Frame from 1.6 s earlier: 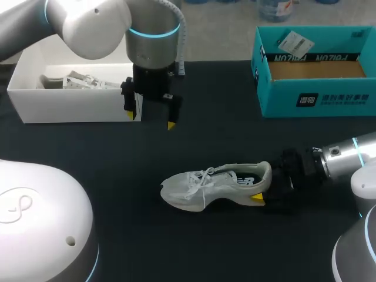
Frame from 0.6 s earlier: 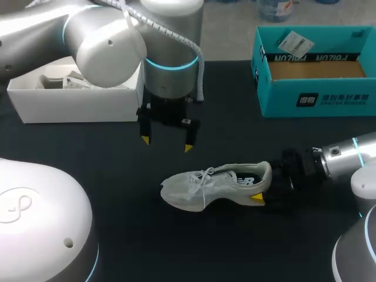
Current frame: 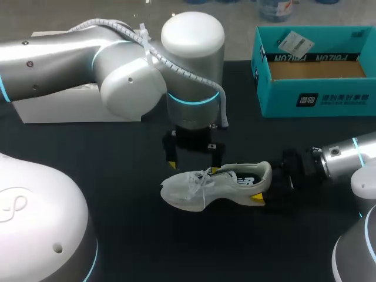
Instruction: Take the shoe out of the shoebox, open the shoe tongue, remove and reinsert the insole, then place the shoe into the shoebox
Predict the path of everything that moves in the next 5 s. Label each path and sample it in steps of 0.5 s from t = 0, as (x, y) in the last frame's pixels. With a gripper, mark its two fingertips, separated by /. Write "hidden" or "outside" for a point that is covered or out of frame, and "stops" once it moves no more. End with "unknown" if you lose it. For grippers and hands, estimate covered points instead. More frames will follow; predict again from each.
robot's left gripper: (177, 165)/(210, 169) (199, 171)/(232, 174) (214, 172)/(246, 175) (209, 170)/(239, 175) (202, 174)/(232, 179) (195, 169)/(225, 174) (204, 173)/(216, 173) (205, 168)/(206, 168) (184, 163)/(185, 163) (172, 175)/(173, 175) (164, 181)/(180, 180)

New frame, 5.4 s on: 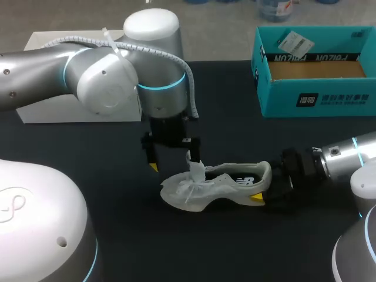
robot's left gripper: (160, 169)/(191, 170) (164, 155)/(192, 166) (172, 145)/(188, 167) (184, 144)/(189, 167) (208, 161)/(208, 165) (229, 167)/(229, 167) (232, 166)/(232, 167) (233, 175)/(233, 176) (239, 177)/(239, 177) (247, 175)/(247, 176) (237, 182)/(237, 182)

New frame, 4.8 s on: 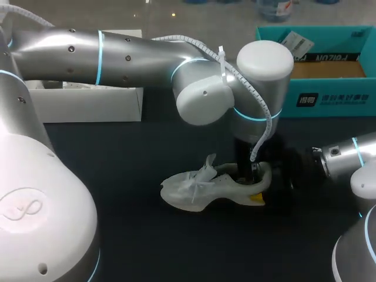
blue and black insole: (220, 185) hidden hidden hidden hidden (222, 183) (223, 181) (225, 179) (227, 178) stops
robot's left gripper: (243, 178)/(243, 178) (230, 187)/(230, 187) (229, 190)/(229, 195) (230, 189)/(230, 191) (230, 186)/(230, 187) (226, 181)/(226, 182) (227, 174)/(227, 175) (236, 172)/(236, 173) (235, 170)/(237, 178) (238, 174)/(240, 184) (243, 177)/(243, 178)

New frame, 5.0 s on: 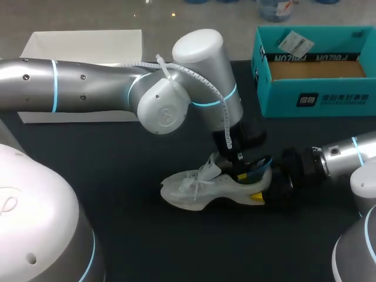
blue and black insole: (228, 177) (229, 177) (231, 177) (233, 177) (235, 177) (235, 177) (243, 168) (256, 153) (268, 139) (271, 130) (269, 125)
robot's left gripper: (243, 177)/(243, 178) (242, 172)/(242, 173) (242, 172)/(243, 173) (244, 174)/(245, 177) (241, 175)/(243, 180) (242, 175)/(245, 183) (247, 175)/(248, 175) (261, 148)/(262, 149) (276, 125)/(276, 126) (276, 128)/(276, 129) (273, 112)/(273, 112)

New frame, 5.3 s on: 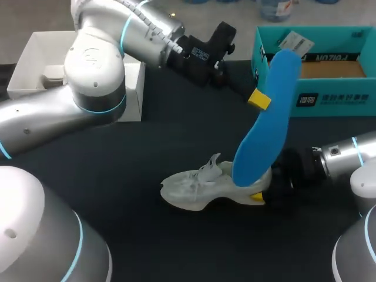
blue and black insole: (267, 122) (263, 118) (248, 116) (240, 115) stops
robot's left gripper: (267, 105)/(267, 105) (258, 104)/(258, 104) (240, 98)/(240, 98) (230, 97)/(229, 97) stops
robot's right gripper: (251, 197)/(249, 176) (251, 197)/(249, 176) (251, 197)/(249, 176) (251, 197)/(249, 176) (251, 199)/(249, 175) (254, 190)/(251, 169) (257, 184)/(258, 161) (261, 180)/(260, 158) (256, 183)/(256, 161) (255, 181)/(256, 158) (238, 171)/(238, 149)

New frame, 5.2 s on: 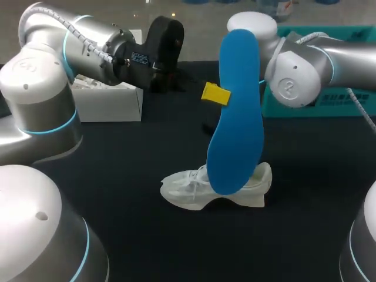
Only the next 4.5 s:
white sneaker: (216, 185) (211, 178) (207, 170) (207, 165) (214, 166) (220, 165) (226, 164) stops
robot's right gripper: (232, 173)/(232, 153) (227, 173)/(227, 167) (222, 166)/(222, 166) (221, 162)/(221, 162) (225, 165)/(226, 165) (231, 169)/(232, 169) (236, 171)/(237, 171) (223, 168)/(234, 169) (236, 160)/(262, 163) (233, 137)/(257, 146)

